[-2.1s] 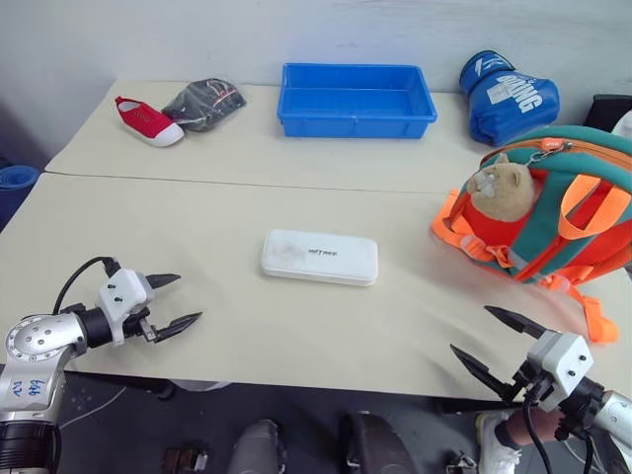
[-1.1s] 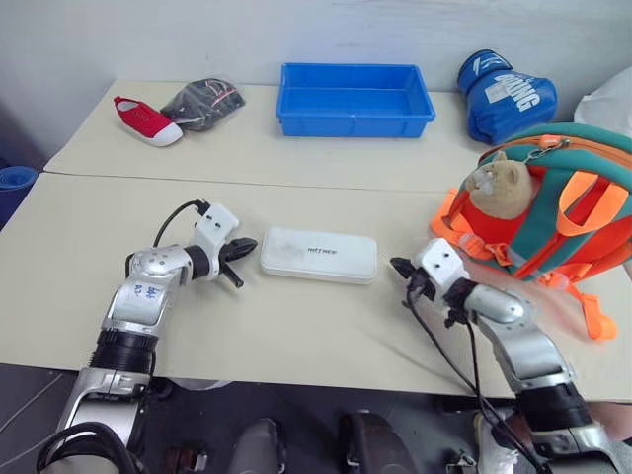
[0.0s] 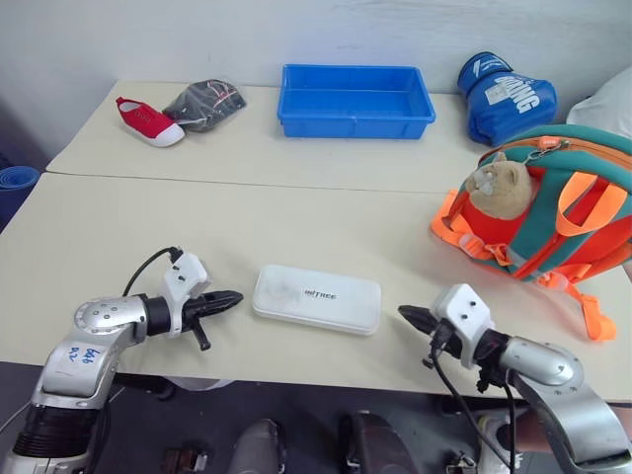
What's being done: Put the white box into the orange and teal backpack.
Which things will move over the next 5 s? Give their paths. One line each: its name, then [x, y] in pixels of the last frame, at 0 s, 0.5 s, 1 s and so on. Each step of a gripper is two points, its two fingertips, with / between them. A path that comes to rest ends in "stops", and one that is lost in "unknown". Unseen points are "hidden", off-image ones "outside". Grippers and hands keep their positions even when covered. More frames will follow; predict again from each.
white box: [317, 299] [317, 299] [323, 299] [326, 296] [323, 278] [309, 250] [314, 249] [285, 213] [229, 178] [229, 165] [284, 235]
orange and teal backpack: [553, 209] [553, 209] [553, 209] [553, 209] [553, 209] [553, 209] [551, 209] [520, 219] [427, 261] [427, 254] [436, 261]
tan plush keychain: [501, 190] [501, 190] [512, 192] [512, 192] [512, 192] [511, 191] [499, 187] [441, 194] [330, 252] [365, 270] [364, 281]
left gripper: [243, 294]/[243, 297] [249, 289]/[246, 291] [276, 275]/[259, 285] [302, 273]/[286, 284] [305, 264]/[295, 269] [282, 248]/[274, 255] [286, 249]/[278, 255] [258, 212]/[252, 219] [202, 183]/[199, 192] [198, 178]/[195, 188] [289, 242]/[282, 248]
right gripper: [399, 307]/[398, 310] [406, 298]/[405, 301] [394, 298]/[393, 301] [390, 296]/[389, 300] [429, 307]/[420, 313] [577, 313]/[536, 325] [559, 236]/[522, 244] [454, 248]/[439, 253] [383, 312]/[371, 317] [415, 298]/[407, 301] [413, 308]/[404, 311]

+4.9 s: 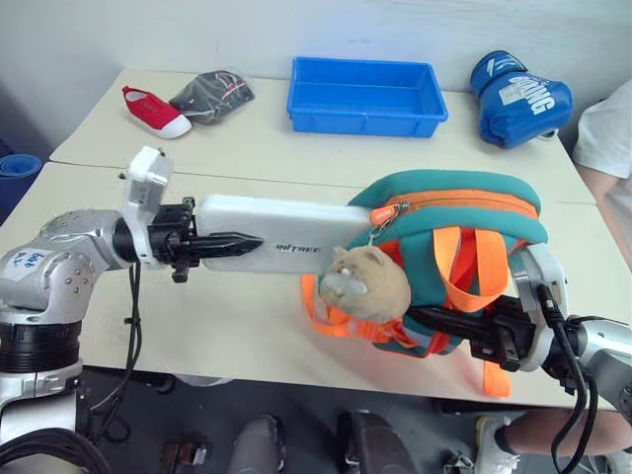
orange and teal backpack: [434, 262] [441, 260] [429, 255] [430, 245] [434, 242] [434, 250] [434, 252] [431, 247] [432, 244] [432, 251] [433, 254]
tan plush keychain: [365, 283] [358, 272] [342, 271] [352, 255] [355, 247] [353, 258] [345, 253] [325, 229] [294, 208] [305, 255] [302, 267]
left gripper: [264, 241]/[257, 247] [388, 246]/[382, 254] [332, 204]/[321, 248] [338, 223]/[327, 287] [341, 232]/[335, 285] [320, 238]/[314, 279] [313, 229]/[307, 271] [303, 215]/[299, 243] [284, 203]/[282, 217] [289, 249]/[296, 265] [245, 266]/[249, 304]
right gripper: [415, 309]/[406, 312] [405, 304]/[395, 307] [397, 293]/[388, 296] [393, 279]/[384, 282] [393, 273]/[385, 275] [397, 282]/[389, 285] [406, 284]/[398, 287] [422, 274]/[414, 278] [438, 271]/[430, 275] [421, 276]/[412, 280] [462, 296]/[431, 329]

